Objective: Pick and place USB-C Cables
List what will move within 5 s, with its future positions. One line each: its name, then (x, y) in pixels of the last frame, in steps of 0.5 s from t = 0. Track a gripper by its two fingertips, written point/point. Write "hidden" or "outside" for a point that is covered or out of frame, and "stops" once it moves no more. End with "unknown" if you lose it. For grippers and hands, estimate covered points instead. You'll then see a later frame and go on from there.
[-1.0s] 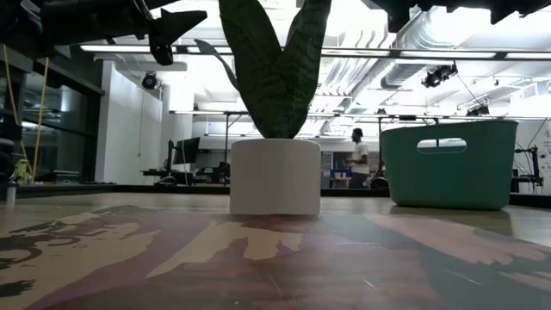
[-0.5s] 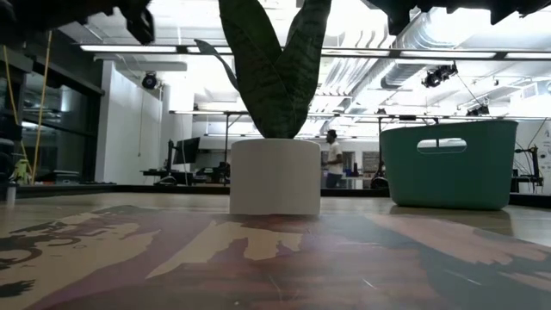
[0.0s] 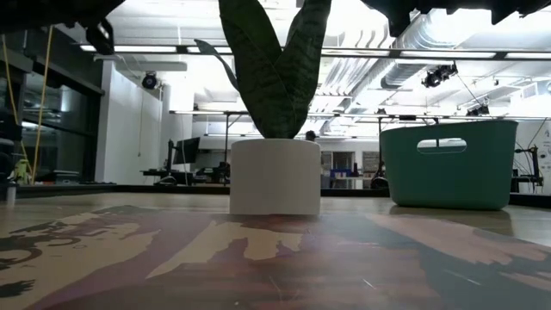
robot's left gripper: outside (144, 47)/(144, 47) (148, 64)/(148, 64) (149, 69)/(149, 69) stops
robot's right gripper: outside outside outside outside/(365, 8) outside (452, 4)/(452, 5) (462, 21)/(462, 21) (456, 41)/(456, 41) (443, 72)/(443, 72) stops

